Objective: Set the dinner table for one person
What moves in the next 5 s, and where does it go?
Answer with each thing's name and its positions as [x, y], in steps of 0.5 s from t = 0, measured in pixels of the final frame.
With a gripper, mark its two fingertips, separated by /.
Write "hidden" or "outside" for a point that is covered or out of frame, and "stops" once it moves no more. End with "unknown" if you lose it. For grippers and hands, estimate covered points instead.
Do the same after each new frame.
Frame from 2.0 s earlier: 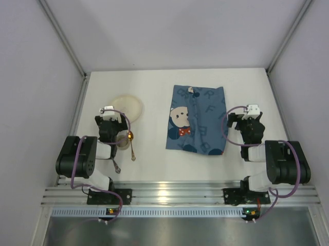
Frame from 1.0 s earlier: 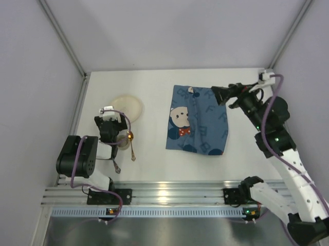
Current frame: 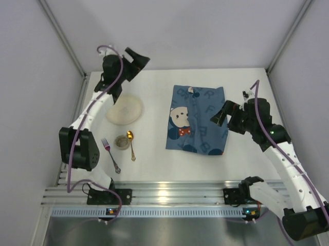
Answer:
blue cartoon placemat: [197, 120] [197, 120] [198, 120] [199, 120] [199, 120] [199, 120] [199, 120] [210, 122] [202, 124] [198, 125] [198, 126]
robot's left gripper: [139, 69]/[149, 58] [166, 115]/[181, 112] [166, 128]/[178, 126] [177, 128]/[177, 128] [177, 128]/[178, 128] [177, 128]/[177, 128] [176, 128]/[176, 128] [169, 127]/[169, 127] [153, 131]/[154, 131] [145, 137]/[151, 135] [137, 116]/[150, 113]
robot's right gripper: [212, 119]/[227, 124] [202, 125]/[220, 126] [191, 135]/[209, 134] [185, 140]/[196, 138] [186, 147]/[192, 146] [194, 145]/[195, 144] [201, 134]/[201, 134] [265, 133]/[265, 133] [262, 148]/[262, 148] [255, 144]/[255, 144] [248, 138]/[255, 144]

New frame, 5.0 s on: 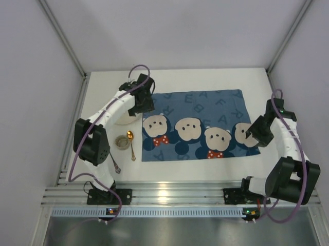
cream plate: [124, 109] [124, 109] [124, 109] [124, 109] [128, 104] [135, 95] [179, 102] [199, 113] [200, 117] stops
robot's left gripper: [135, 115]/[148, 112] [104, 122]/[114, 114] [110, 120]/[117, 113] [109, 122]/[116, 116] [115, 119]/[115, 118] [118, 104]/[118, 104] [169, 105]/[169, 105] [181, 116]/[184, 115] [150, 108]/[160, 104] [107, 143]/[115, 136] [112, 148]/[118, 143]
robot's right gripper: [248, 138]/[256, 145] [234, 136]/[250, 147] [233, 137]/[250, 149] [234, 139]/[251, 151] [234, 142]/[250, 153] [238, 133]/[255, 144] [236, 131]/[253, 143] [233, 134]/[251, 144] [231, 136]/[250, 146] [228, 138]/[246, 147] [227, 140]/[245, 149]

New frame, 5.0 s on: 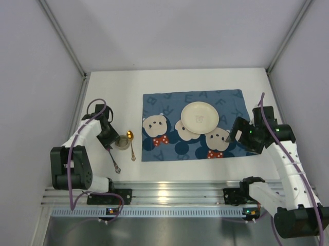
small beige cup: [122, 142] [130, 124] [142, 110] [172, 111] [191, 115] [192, 119] [193, 119] [197, 122] [199, 122] [202, 122] [217, 112]
robot's left gripper: [112, 148]/[118, 144] [118, 146]/[118, 146] [145, 109]/[145, 109] [182, 116]/[183, 116] [184, 118]/[185, 118] [185, 121]/[186, 121] [187, 120]/[188, 120] [191, 119]/[196, 119] [199, 114]/[206, 113] [202, 108]/[213, 106] [181, 95]/[192, 92]
robot's right gripper: [227, 141]/[245, 149] [227, 142]/[245, 150] [207, 119]/[224, 124] [195, 116]/[212, 120] [199, 118]/[207, 120] [197, 116]/[205, 118] [199, 118]/[200, 118] [204, 122]/[204, 123] [207, 124]/[208, 124] [209, 123]/[210, 123] [223, 111]/[223, 111]

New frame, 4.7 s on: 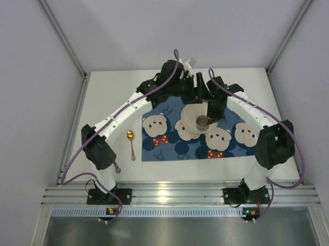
small beige cup: [203, 122] [229, 102] stops
gold spoon: [132, 145] [132, 145] [132, 145] [132, 145] [132, 145] [132, 145] [134, 144] [134, 128] [166, 109] [196, 105] [211, 108]
robot's left gripper: [202, 101]/[213, 98] [164, 104]/[176, 101] [140, 125]/[152, 121] [133, 126]/[145, 122] [125, 142]/[134, 139] [129, 144]/[134, 142] [133, 144]/[133, 144] [131, 136]/[131, 136] [158, 102]/[158, 102] [202, 102]/[202, 102] [212, 106]/[212, 106]
robot's right gripper: [210, 123]/[211, 123] [235, 104]/[235, 104] [235, 101]/[235, 101] [227, 100]/[239, 107] [236, 89]/[251, 99] [234, 117]/[250, 127] [236, 122]/[252, 131] [235, 122]/[251, 132] [226, 115]/[241, 125] [209, 117]/[221, 124] [211, 124]/[217, 128]

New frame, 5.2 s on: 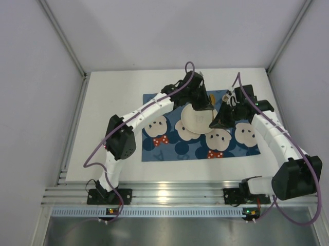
gold spoon: [212, 110] [222, 110] [225, 114] [226, 120] [227, 124] [228, 126] [228, 126] [228, 126] [228, 126] [228, 126] hidden
iridescent purple fork: [111, 155] [111, 155] [111, 155] [111, 155] [111, 155] [111, 155] [111, 155] [111, 155] [111, 155] [113, 154] [116, 147]
robot's left gripper: [213, 108]/[213, 108] [209, 113]/[215, 110] [182, 124]/[189, 122] [162, 127]/[169, 124] [155, 130]/[162, 127] [136, 133]/[143, 130] [121, 137]/[130, 133] [108, 153]/[116, 146] [107, 154]/[114, 149] [111, 152]/[114, 150] [113, 146]/[115, 144]
robot's right gripper: [211, 126]/[211, 126] [218, 125]/[219, 125] [225, 129]/[225, 129] [225, 132]/[225, 132] [226, 138]/[229, 138] [226, 136]/[237, 138] [220, 135]/[228, 136] [215, 134]/[223, 135] [217, 140]/[225, 141] stops

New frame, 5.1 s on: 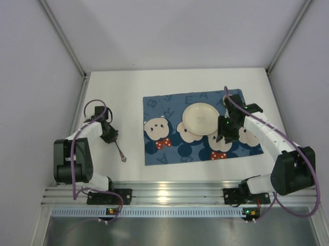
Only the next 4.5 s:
iridescent purple fork: [117, 145] [119, 135] [119, 135] [121, 135] [126, 133] [155, 117] [170, 126] [169, 127] stops
robot's left gripper: [114, 142]/[116, 140] [116, 130]/[118, 129] [118, 135]/[121, 133] [121, 133]/[122, 132] [123, 132]/[123, 132] [156, 112]/[156, 112] [172, 124]/[172, 124] [170, 128]/[170, 128] [169, 128]/[169, 128] [167, 127]/[167, 127]
robot's right gripper: [218, 141]/[225, 142] [217, 144]/[225, 145] [218, 146]/[226, 147] [217, 146]/[225, 147] [218, 147]/[226, 149] [221, 146]/[229, 147] [234, 133]/[235, 133] [230, 130]/[233, 130] [229, 131]/[232, 132] [232, 133]/[235, 133]

